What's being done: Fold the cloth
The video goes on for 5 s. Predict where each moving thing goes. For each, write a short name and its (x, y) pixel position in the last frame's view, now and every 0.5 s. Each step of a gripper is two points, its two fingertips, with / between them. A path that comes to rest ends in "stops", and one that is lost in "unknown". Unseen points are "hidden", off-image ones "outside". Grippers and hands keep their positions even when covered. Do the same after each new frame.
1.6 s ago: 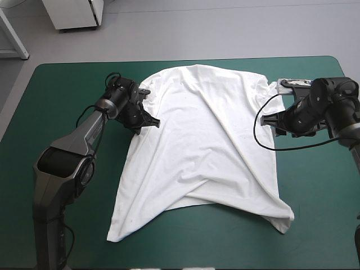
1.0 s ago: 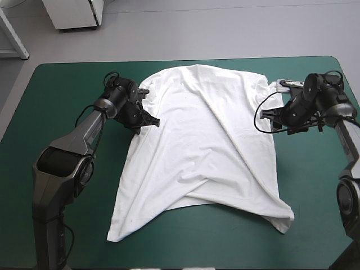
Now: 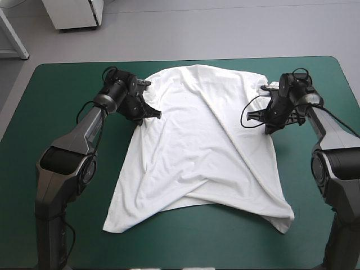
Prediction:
white cloth: (200, 142) (198, 115) (196, 92) (198, 92) (201, 77) (204, 80) (198, 112) (197, 139) (195, 159) stops
left gripper: (139, 125)/(141, 125) (107, 76)/(109, 76) (79, 32)/(82, 33) (84, 19)/(86, 20) (120, 25)/(122, 25) (125, 72)/(127, 73) (121, 129)/(123, 129) (110, 184)/(113, 185) (104, 211)/(106, 211) (96, 190)/(108, 192) (92, 171)/(105, 174)
right gripper: (266, 134)/(268, 134) (284, 77)/(286, 77) (299, 27)/(301, 28) (299, 20)/(301, 21) (279, 30)/(281, 31) (276, 66)/(278, 67) (270, 136)/(272, 136) (276, 181)/(278, 181) (282, 210)/(285, 210) (281, 189)/(297, 191) (287, 170)/(306, 172)

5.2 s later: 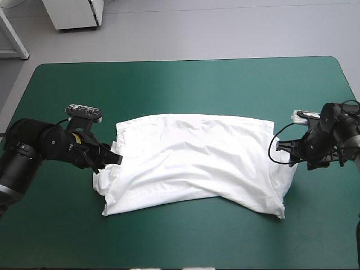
left gripper: (91, 167)/(104, 169) (91, 166)/(104, 168) (92, 165)/(105, 167) (92, 164)/(106, 166) (92, 164)/(106, 166) (92, 164)/(106, 166) (88, 165)/(102, 168) (83, 169)/(97, 172) (91, 175)/(104, 177) (99, 178)/(104, 179) (113, 174)/(115, 175)
right gripper: (290, 167)/(308, 170) (288, 167)/(299, 169) (288, 162)/(293, 163) (273, 155)/(275, 156) (246, 156)/(247, 157) (238, 155)/(249, 157) (243, 146)/(260, 148) (254, 134)/(272, 134) (255, 134)/(274, 134) (256, 134)/(275, 134) (258, 133)/(277, 134)

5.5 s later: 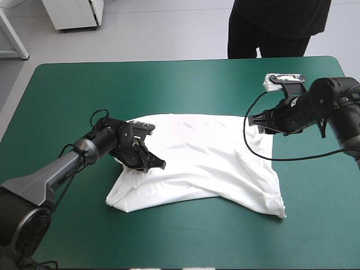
white cloth: (195, 160) (195, 160) (195, 160) (195, 160) (196, 160) (196, 160) (196, 160) (196, 160) (196, 156) (196, 147) (196, 136)
left gripper: (144, 172)/(146, 172) (139, 170)/(148, 172) (122, 186)/(135, 188) (107, 206)/(119, 208) (110, 207)/(120, 208) (114, 206)/(117, 207) (114, 206)/(116, 207) (114, 206)/(116, 207) (116, 194)/(119, 194) (121, 164)/(123, 165) (121, 134)/(123, 135)
right gripper: (259, 133)/(277, 134) (259, 133)/(277, 134) (259, 133)/(278, 134) (260, 133)/(278, 134) (260, 133)/(279, 134) (271, 158)/(288, 160) (270, 191)/(287, 193) (271, 210)/(281, 211) (273, 197)/(275, 197) (272, 164)/(274, 165) (267, 132)/(269, 133)

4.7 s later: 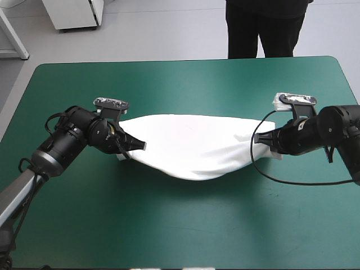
white cloth: (196, 143) (196, 133) stops
left gripper: (123, 152)/(125, 153) (124, 121)/(127, 122) (131, 115)/(133, 115) (131, 118)/(137, 118) (138, 114)/(148, 115) (171, 119)/(176, 119) (188, 128)/(190, 128) (194, 137)/(196, 137) (196, 138)/(199, 138) stops
right gripper: (271, 150)/(273, 151) (264, 123)/(266, 124) (259, 117)/(261, 117) (255, 117)/(262, 118) (254, 112)/(271, 113) (259, 108)/(277, 109) (263, 107)/(280, 109) (267, 108)/(283, 111) (268, 128)/(285, 135) (261, 137)/(275, 144) (259, 139)/(265, 142)

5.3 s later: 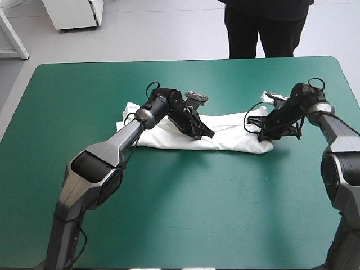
white cloth: (195, 132) (194, 123) (189, 120) (182, 121) (175, 122) (168, 126) (161, 129) stops
left gripper: (196, 138)/(199, 138) (198, 139)/(200, 139) (179, 147)/(181, 148) (147, 162)/(149, 162) (115, 176)/(117, 176) (107, 181)/(109, 181) (104, 183)/(106, 184) stops
right gripper: (258, 140)/(260, 141) (253, 115)/(254, 117) (238, 105)/(239, 107) (217, 105)/(218, 107) (196, 105)/(198, 107) (167, 116)/(169, 119) (136, 131)/(139, 133) (152, 127)/(158, 128) (169, 123)/(179, 122) (184, 120)/(197, 118) (190, 127)/(199, 126)

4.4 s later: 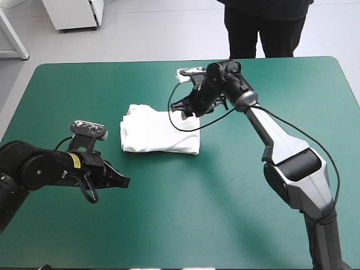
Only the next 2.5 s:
white cloth: (159, 130) (162, 130) (164, 130) (166, 130) (223, 131) (290, 135)
right gripper: (183, 119)/(196, 117) (189, 126)/(198, 125) (195, 133)/(200, 133) (200, 139)/(202, 141) (257, 144)/(260, 144) (327, 153)/(329, 154)

